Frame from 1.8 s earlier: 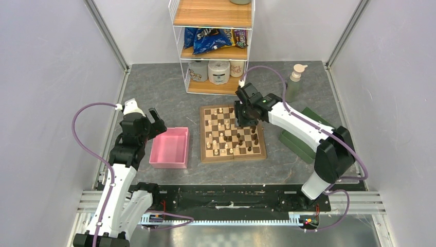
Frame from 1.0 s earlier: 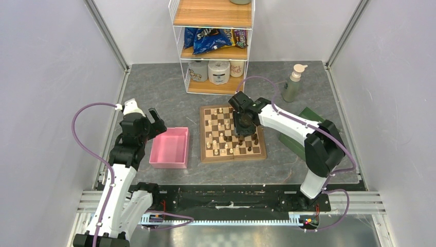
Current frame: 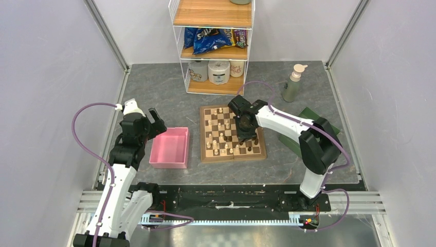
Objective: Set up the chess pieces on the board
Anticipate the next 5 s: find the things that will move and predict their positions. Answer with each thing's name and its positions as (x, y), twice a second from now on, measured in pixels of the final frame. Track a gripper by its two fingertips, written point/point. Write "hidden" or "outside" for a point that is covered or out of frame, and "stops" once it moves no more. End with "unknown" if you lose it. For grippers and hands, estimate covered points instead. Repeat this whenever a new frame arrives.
dark chess rook: (240, 142) (255, 148) stops
robot's right gripper: (241, 141)/(242, 141) (255, 148)/(255, 148) (256, 148)/(257, 148) (257, 148)/(258, 148) (255, 148)/(262, 148) (244, 131)/(251, 131) (244, 140)/(249, 140) (244, 144)/(249, 144) (244, 147)/(249, 147) (238, 133)/(245, 133) (237, 133)/(240, 133)

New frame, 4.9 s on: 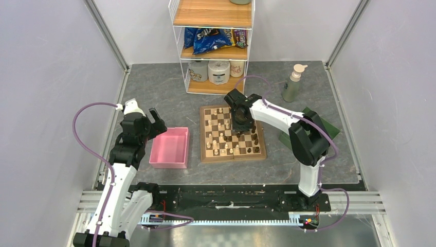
dark chess pawn: (238, 136) (244, 137) (247, 140) stops
dark chess pawn: (230, 139) (230, 139) (230, 139) (230, 139) (230, 139) (230, 139) (230, 139) (230, 139) (236, 138) (244, 137) (247, 137)
robot's right gripper: (236, 133)/(240, 133) (242, 135)/(242, 135) (247, 139)/(248, 139) (248, 141)/(250, 141) (241, 135)/(247, 134) (230, 133)/(235, 133) (229, 135)/(233, 135) (228, 137)/(232, 136) (232, 136)/(233, 136) (245, 136)/(246, 136) (247, 134)/(248, 134)

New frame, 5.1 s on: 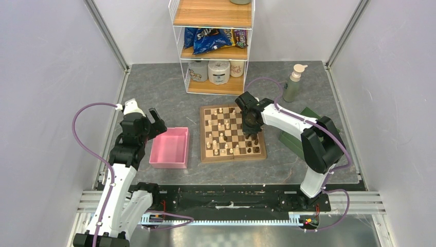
dark chess pawn: (225, 138) (225, 138) (225, 138) (225, 138) (225, 138) (225, 138) (238, 134) (246, 131) stops
robot's right gripper: (247, 135)/(248, 135) (247, 135)/(249, 135) (238, 128)/(244, 128) (223, 135)/(229, 134) (224, 136)/(228, 135) (226, 136)/(227, 135) (240, 130)/(241, 129) (247, 130)/(247, 130) (247, 128)/(249, 128) (245, 127)/(249, 127) (241, 122)/(247, 122)

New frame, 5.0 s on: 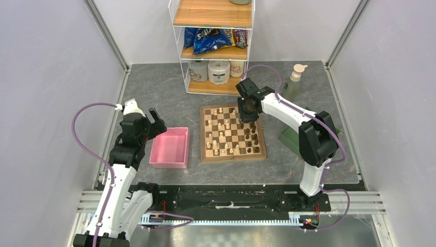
robot's right gripper: (241, 122)/(246, 121) (241, 123)/(244, 123) (243, 123)/(244, 123) (244, 122)/(245, 122) (247, 123)/(248, 123) (246, 124)/(249, 124) (243, 121)/(247, 121) (234, 107)/(238, 106) (229, 107)/(233, 107) stops

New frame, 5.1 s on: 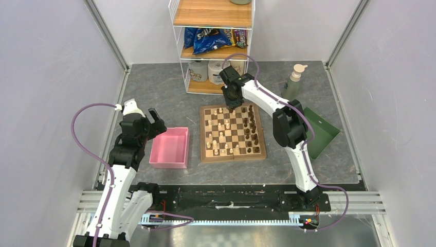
dark chess pawn: (231, 110) (231, 109) (235, 108) (243, 109) (244, 112) stops
robot's right gripper: (230, 108)/(233, 107) (231, 108)/(232, 107) (235, 107)/(236, 107) (243, 108)/(244, 108) (244, 112)/(244, 112) stops

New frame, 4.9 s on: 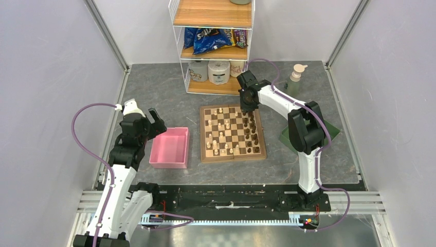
robot's left gripper: (144, 129)/(162, 121) (144, 129)/(162, 121) (144, 129)/(162, 121) (144, 129)/(162, 121) (144, 129)/(162, 121) (148, 129)/(166, 122) (166, 114)/(184, 110) (204, 108)/(221, 111) (222, 117)/(234, 123) (225, 121)/(233, 124) (228, 124)/(230, 125)
robot's right gripper: (245, 111)/(246, 111) (245, 114)/(248, 114) (242, 111)/(246, 111) (242, 107)/(246, 107) (233, 111)/(238, 110) (221, 114)/(226, 113) (241, 116)/(248, 115) (272, 107)/(279, 109) (277, 104)/(283, 106) stops

